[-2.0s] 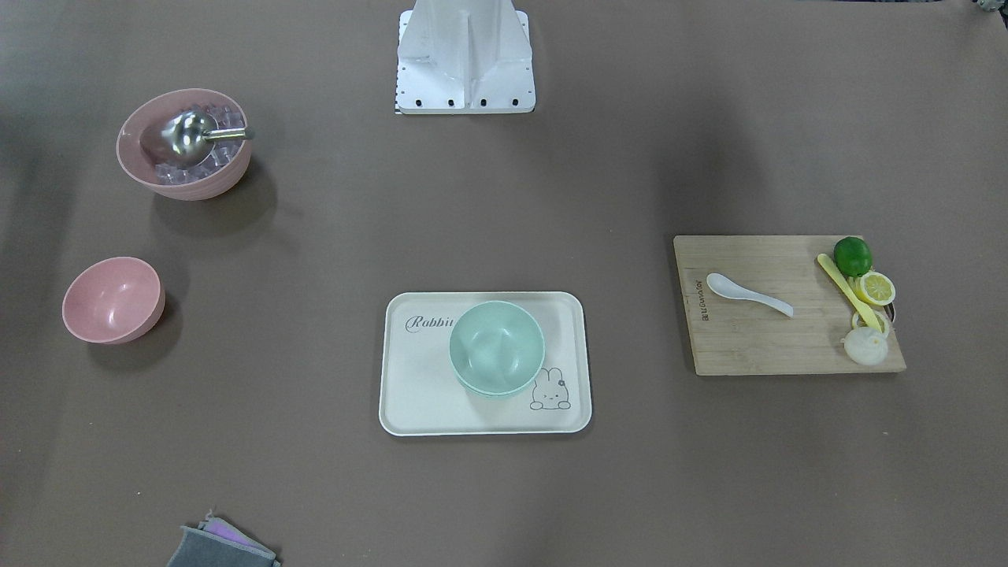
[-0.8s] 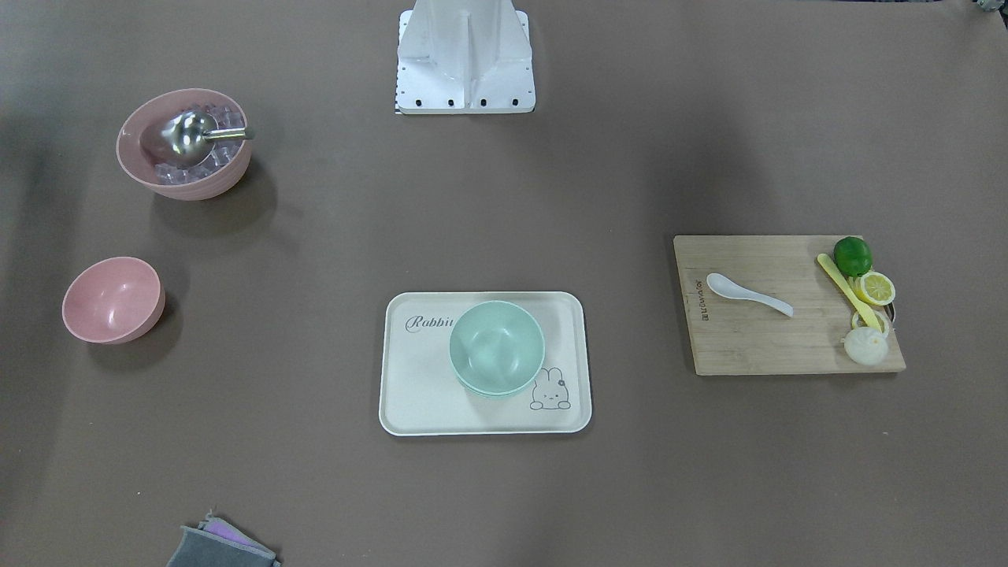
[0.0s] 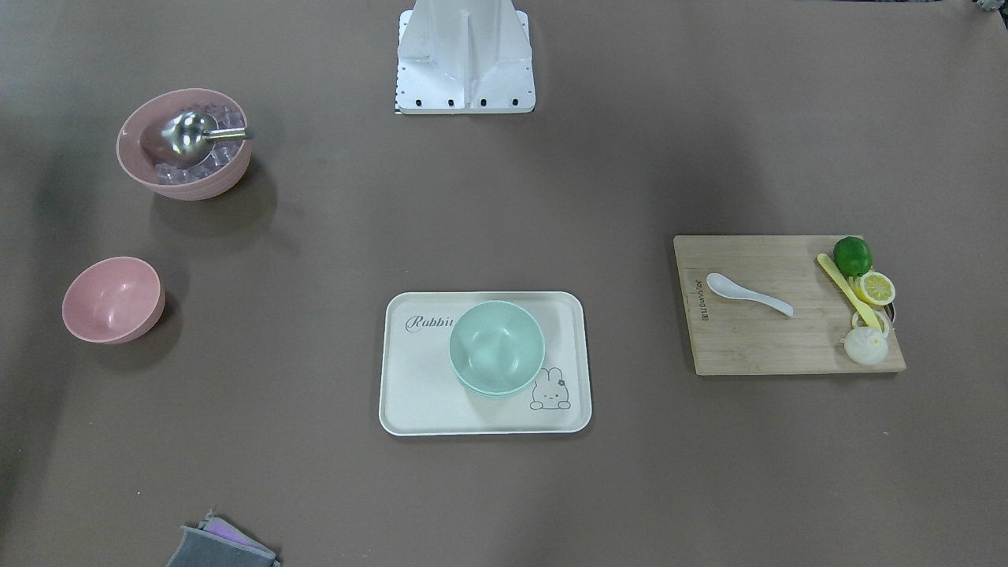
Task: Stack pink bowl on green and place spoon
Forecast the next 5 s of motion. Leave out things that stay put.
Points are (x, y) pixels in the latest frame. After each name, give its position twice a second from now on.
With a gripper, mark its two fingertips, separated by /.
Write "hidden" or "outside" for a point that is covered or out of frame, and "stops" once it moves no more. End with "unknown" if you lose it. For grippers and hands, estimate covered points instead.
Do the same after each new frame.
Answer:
small pink bowl: (113, 301) (113, 301) (113, 309) (123, 319) (178, 330) (232, 341) (292, 351) (418, 344) (495, 340) stops
robot's right gripper: outside (55, 310)/outside (98, 320)/(51, 326) (79, 321)/(74, 322) (78, 322)/(75, 323) (112, 348)/(109, 349) (258, 362)/(255, 363) (394, 338)/(391, 338) (457, 343)/(454, 343) stops

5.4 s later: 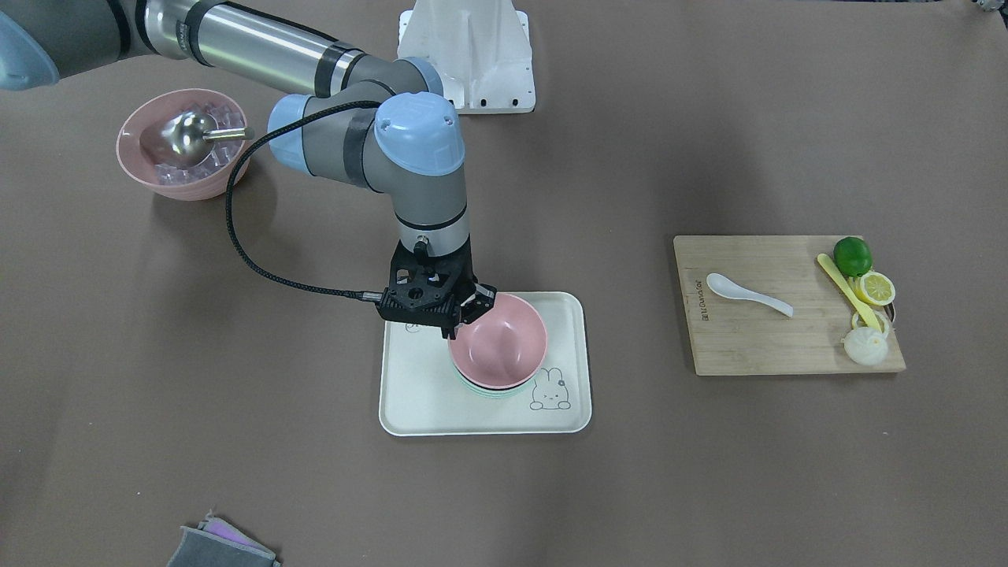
white spoon: (747, 293) (747, 293) (747, 293) (747, 293) (747, 293) (747, 293) (747, 293) (747, 293) (747, 293) (736, 292) (717, 289)
robot's left gripper: outside outside outside outside/(983, 245) (936, 254)/(893, 268) (859, 261)/(824, 285) (793, 277)/(764, 307) (775, 299)/(751, 330) (779, 299)/(761, 323) (767, 309)/(765, 312) (758, 306)/(756, 308)
robot's right gripper: (456, 342)/(453, 341) (462, 343)/(449, 341) (477, 346)/(416, 338) (384, 374)/(318, 367) (198, 389)/(122, 391) outside outside outside stops

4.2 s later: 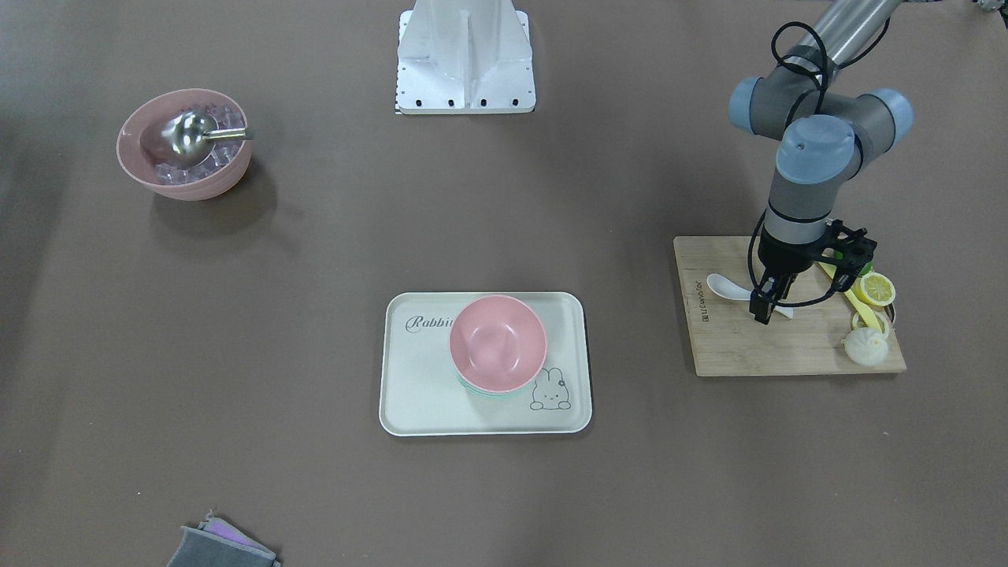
white spoon: (747, 293) (727, 291) (707, 289) (637, 317) (569, 343) (522, 340) (519, 347) (521, 355) stops
robot's left gripper: (778, 300)/(762, 322) (765, 307)/(763, 310) (735, 309)/(733, 312) (656, 327)/(653, 330) (586, 375)/(582, 378) (554, 367)/(550, 371) (543, 358)/(539, 361) (541, 357)/(537, 360) (555, 340)/(517, 366) (619, 316)/(560, 338) (790, 295)/(717, 300)

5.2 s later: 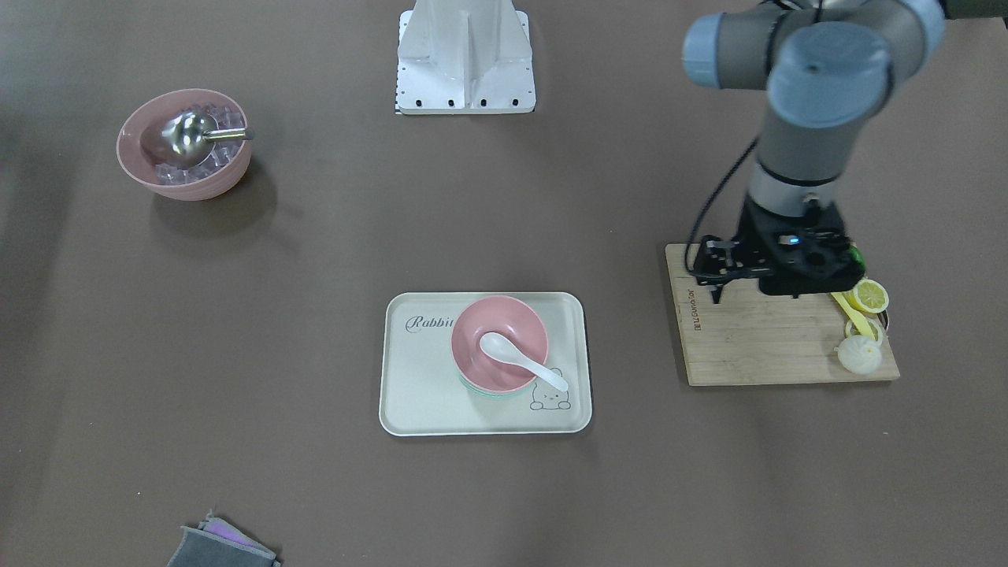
robot's left gripper: (883, 288)/(805, 286) outside/(994, 234) outside outside outside outside stops

